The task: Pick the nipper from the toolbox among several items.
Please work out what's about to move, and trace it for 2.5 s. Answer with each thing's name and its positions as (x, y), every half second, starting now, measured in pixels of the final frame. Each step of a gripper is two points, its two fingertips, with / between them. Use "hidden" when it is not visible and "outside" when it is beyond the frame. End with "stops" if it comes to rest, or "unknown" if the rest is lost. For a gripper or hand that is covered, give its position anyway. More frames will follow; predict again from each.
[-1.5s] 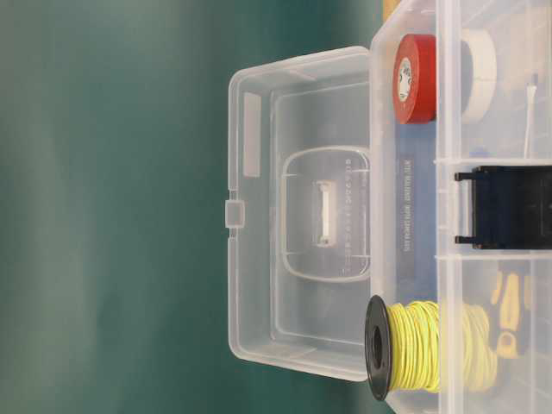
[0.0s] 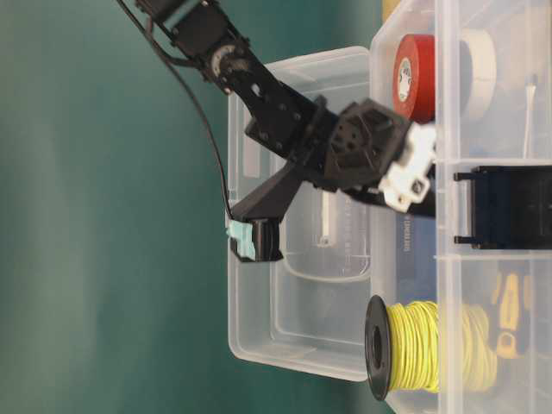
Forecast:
blue-handled nipper: (486, 220) (486, 220) (362, 217) (299, 173) (520, 143) hidden
black robot gripper: (480, 220)/(466, 221) (480, 228)/(473, 227) (359, 222)/(354, 217) (286, 168)/(282, 159) (507, 149)/(485, 152) outside

